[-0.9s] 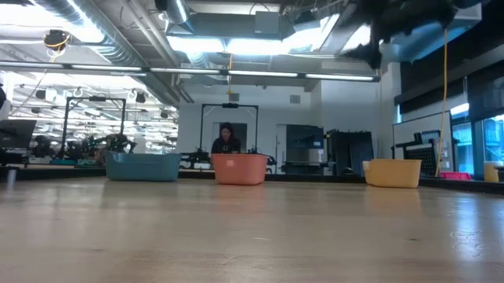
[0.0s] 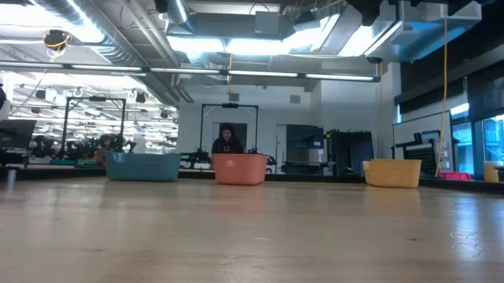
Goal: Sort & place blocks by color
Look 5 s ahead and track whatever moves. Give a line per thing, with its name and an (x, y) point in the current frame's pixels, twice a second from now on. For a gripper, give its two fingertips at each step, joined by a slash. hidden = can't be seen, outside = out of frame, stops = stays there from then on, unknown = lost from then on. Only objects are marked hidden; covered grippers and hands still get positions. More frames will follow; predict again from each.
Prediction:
robot's left gripper: outside outside outside outside (127, 7)/(127, 7) (129, 33)/(129, 33) (130, 41)/(129, 39) stops
robot's right gripper: outside outside outside outside outside outside outside outside (438, 26)/(438, 26) (398, 78)/(398, 78) (391, 85)/(389, 86)

